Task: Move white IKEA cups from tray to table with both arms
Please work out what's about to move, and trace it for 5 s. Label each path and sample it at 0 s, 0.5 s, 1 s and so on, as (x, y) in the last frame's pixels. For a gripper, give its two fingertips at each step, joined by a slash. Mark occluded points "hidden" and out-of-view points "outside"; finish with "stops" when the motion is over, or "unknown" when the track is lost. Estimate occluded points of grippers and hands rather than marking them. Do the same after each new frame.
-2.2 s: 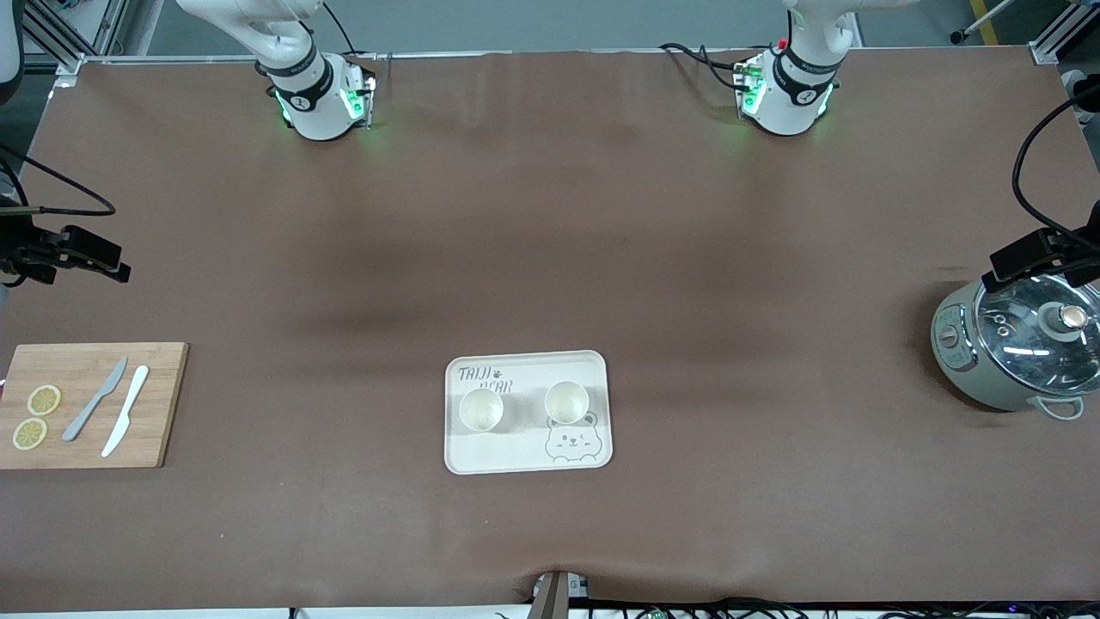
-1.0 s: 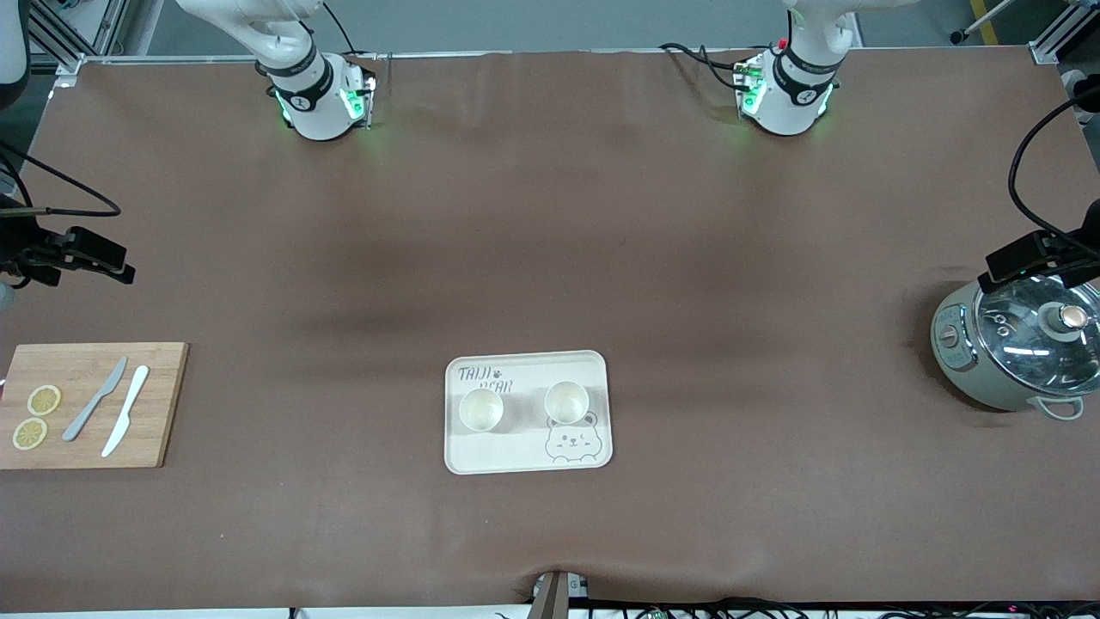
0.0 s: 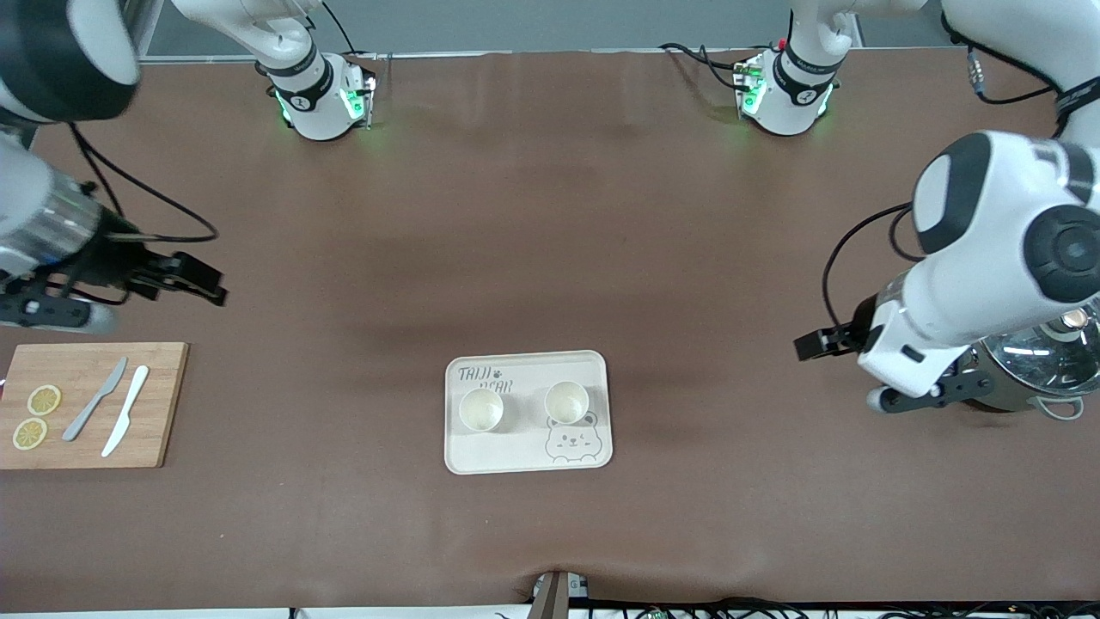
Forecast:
white cup: (567, 402) (567, 402) (567, 402) (567, 402) (567, 402) (567, 402) (571, 403) (578, 409) (598, 415) (642, 422) (702, 427)
robot's left gripper: (806, 353)/(866, 341) (728, 387)/(782, 369) (653, 401)/(701, 380) (600, 404)/(645, 384) (577, 400)/(621, 382) (570, 397)/(612, 379) (587, 401)/(599, 395) (596, 406)/(597, 405) (607, 409)/(608, 408) (657, 414)/(659, 413) (721, 421)/(723, 420)
robot's right gripper: (158, 294)/(220, 298) (284, 322)/(344, 328) (348, 357)/(403, 365) (399, 378)/(450, 384) (409, 388)/(458, 394) (418, 397)/(466, 403) (422, 403)/(468, 408) (429, 404)/(476, 409) (432, 407)/(478, 411) (437, 407)/(483, 410) (448, 407)/(483, 409)

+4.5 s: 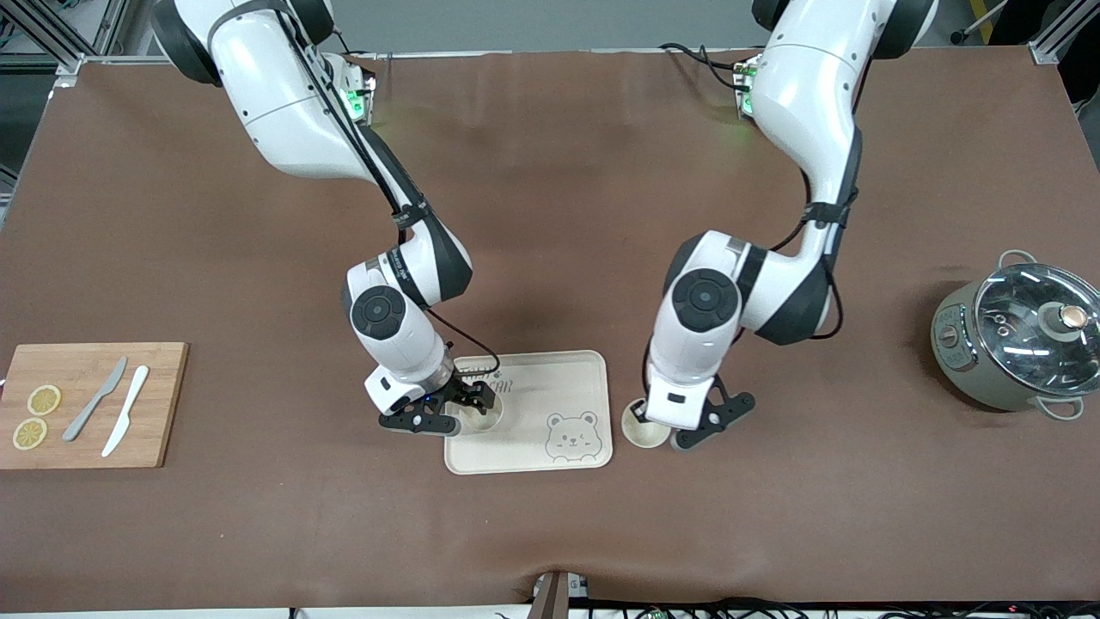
white cup: (481, 409) (481, 409) (481, 409) (480, 408) (477, 406) (425, 391) (309, 377) (223, 377) (215, 390) (236, 408) (253, 417)
white cup: (646, 423) (707, 427) (760, 430) (802, 432) (814, 438) stops
robot's left gripper: (662, 415)/(664, 414) (726, 421)/(728, 420) (782, 424)/(783, 423) (823, 424)/(825, 423) (835, 431)/(837, 430) (824, 442)/(826, 442) (818, 446)/(831, 439) (811, 453)/(850, 434) (830, 449)/(879, 430) (861, 416)/(920, 405) (881, 370)/(947, 364)
robot's right gripper: (438, 407)/(483, 410) (450, 408)/(482, 409) (461, 410)/(471, 411) (465, 410)/(467, 410) (467, 412)/(468, 412) (417, 394)/(418, 394) (284, 377)/(286, 377) (183, 382)/(184, 382) (193, 398)/(194, 398) (218, 413)/(219, 413) (236, 423)/(237, 422)

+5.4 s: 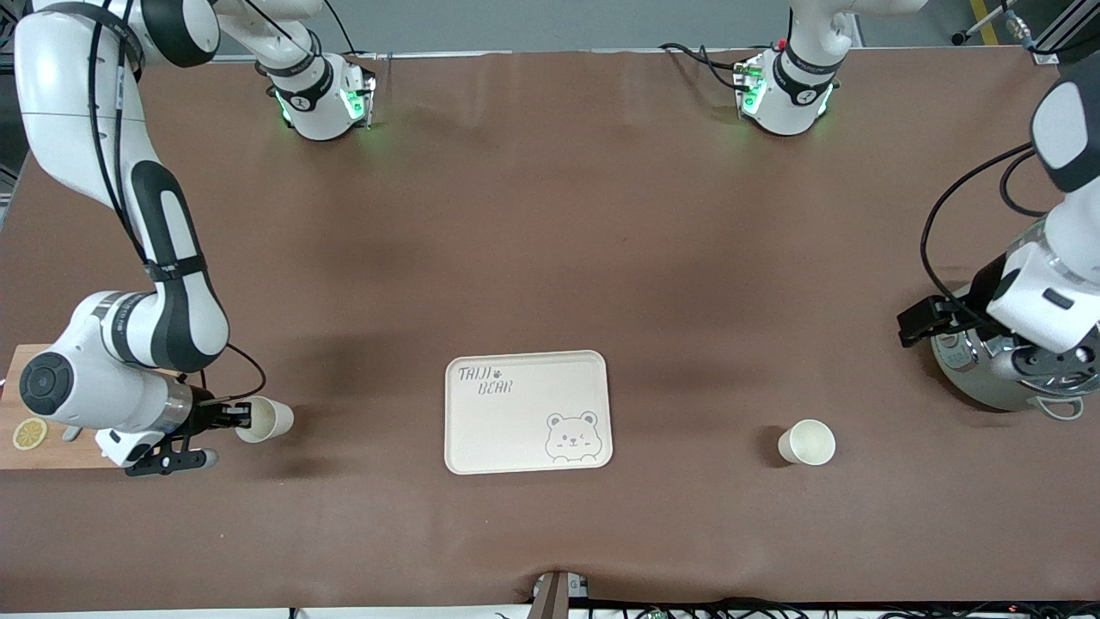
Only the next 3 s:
robot's left gripper: (905, 342)/(975, 336) (925, 321)/(998, 315) (944, 322)/(1016, 314) stops
robot's right gripper: (246, 423)/(247, 423) (256, 426)/(258, 426) (252, 426)/(264, 425) (227, 431)/(271, 424) (180, 409)/(230, 400) (109, 355)/(168, 345) (43, 293)/(112, 287)

